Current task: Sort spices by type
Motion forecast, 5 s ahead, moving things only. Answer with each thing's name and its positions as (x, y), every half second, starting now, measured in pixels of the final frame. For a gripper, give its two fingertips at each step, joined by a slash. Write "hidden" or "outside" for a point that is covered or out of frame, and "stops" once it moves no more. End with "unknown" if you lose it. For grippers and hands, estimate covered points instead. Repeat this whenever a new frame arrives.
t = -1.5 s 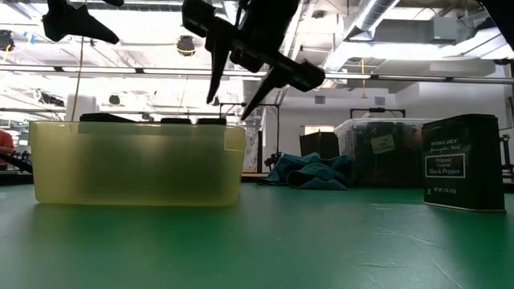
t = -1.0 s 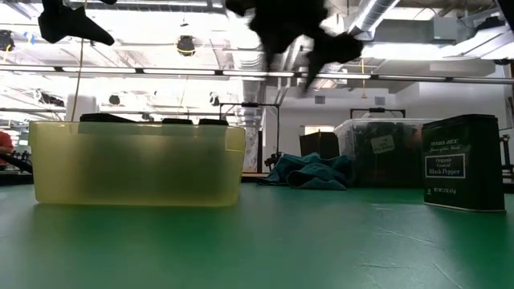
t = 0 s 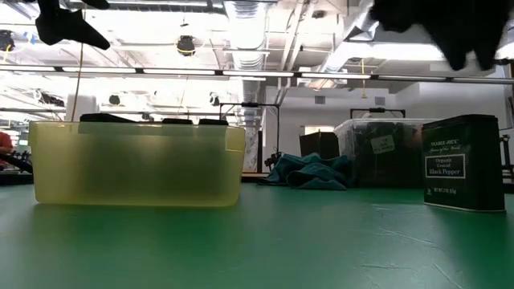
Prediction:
dark green black pepper tin: (463, 163) (457, 162) (455, 163) (453, 164) (446, 164) (333, 105) (254, 30) (195, 30) (203, 55) (201, 98) (188, 121)
robot's right gripper: (457, 73)/(488, 72) (451, 117)/(494, 121) (443, 109)/(484, 113) (427, 120)/(465, 122) (425, 154)/(455, 153) (325, 101)/(346, 111) (255, 21)/(273, 38) (195, 20)/(209, 37) (210, 25)/(215, 39) (217, 95)/(222, 102) (219, 90)/(234, 103)

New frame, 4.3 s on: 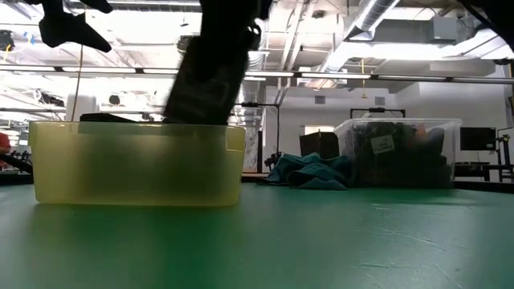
dark green black pepper tin: (205, 90) (192, 113) (180, 137) (170, 156) stops
robot's left gripper: (113, 45)/(114, 10) (111, 45)/(112, 9) (113, 22)/outside (116, 42)/(112, 11) (120, 67)/(121, 51) (123, 75)/(123, 68) (128, 81)/(128, 81) (131, 87)/(131, 87) stops
robot's right gripper: (212, 74)/(217, 83) (214, 96)/(226, 106) (223, 12)/(240, 32) (276, 30)/(291, 59) (311, 72)/(319, 97) (350, 102)/(354, 119) (369, 137)/(372, 144) (371, 141)/(371, 142) (387, 168)/(388, 172) (393, 177)/(394, 180) (393, 177)/(395, 180)

